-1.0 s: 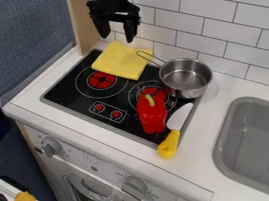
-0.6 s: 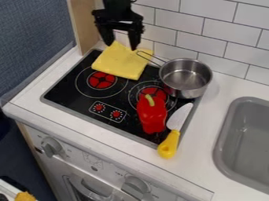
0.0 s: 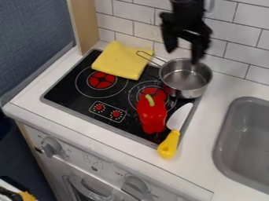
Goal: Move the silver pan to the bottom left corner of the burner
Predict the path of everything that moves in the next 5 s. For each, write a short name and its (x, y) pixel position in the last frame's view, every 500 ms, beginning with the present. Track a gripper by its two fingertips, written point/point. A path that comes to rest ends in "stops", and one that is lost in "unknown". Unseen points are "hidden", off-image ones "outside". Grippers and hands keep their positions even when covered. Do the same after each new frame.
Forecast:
silver pan: (184, 78) (184, 78) (184, 78) (192, 70) (199, 62) (205, 61) (207, 85) (207, 95) stops
yellow cloth: (122, 60) (122, 60) (122, 60) (126, 61) (129, 61) (132, 61) stops
black robot gripper: (170, 52)/(194, 63) (191, 70)/(213, 86) (196, 84)/(212, 97) (201, 70)/(214, 79) (207, 56)/(215, 60) (209, 42)/(214, 43) (198, 27)/(203, 29) (190, 20)/(194, 22) (198, 45)/(211, 53) (204, 77)/(224, 93) (208, 99)/(227, 117)

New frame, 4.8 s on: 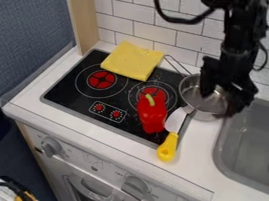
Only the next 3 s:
silver pan: (206, 96) (206, 96) (204, 95) (201, 83) (186, 52) (132, 59) (100, 63)
black robot gripper: (205, 96)/(227, 116) (212, 104)/(228, 118) (215, 108)/(225, 117) (215, 93)/(220, 100) (201, 54)/(206, 60) (149, 60)/(154, 66) (117, 64)/(123, 70)

